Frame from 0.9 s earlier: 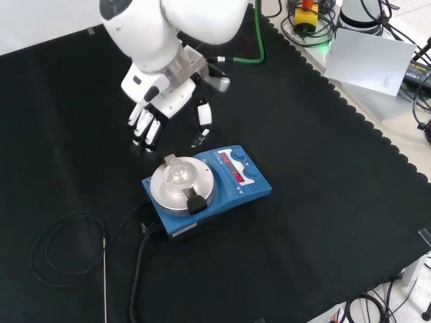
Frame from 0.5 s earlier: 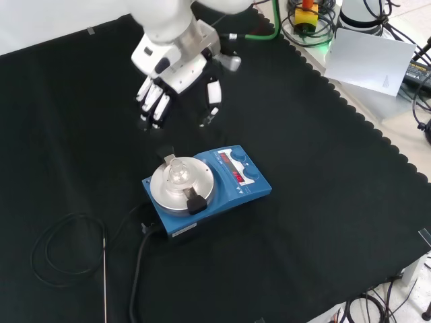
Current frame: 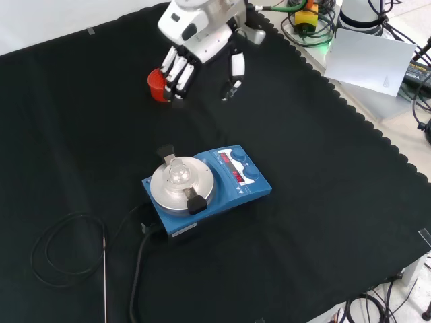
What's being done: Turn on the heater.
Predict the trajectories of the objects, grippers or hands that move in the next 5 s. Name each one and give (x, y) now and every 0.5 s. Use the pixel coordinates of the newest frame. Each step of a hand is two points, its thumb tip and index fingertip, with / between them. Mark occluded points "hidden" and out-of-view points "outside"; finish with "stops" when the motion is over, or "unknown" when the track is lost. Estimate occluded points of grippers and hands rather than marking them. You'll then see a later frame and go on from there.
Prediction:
white five-fingered robot hand: (225, 98)/(178, 102) (240, 89)/(197, 93) (256, 90)/(216, 98) (263, 98)/(227, 113) (272, 107)/(237, 128) (279, 116)/(244, 143) (280, 122)/(244, 154) (280, 127)/(245, 159) (280, 130)/(246, 162) (279, 133)/(246, 165) (281, 135)/(248, 167)

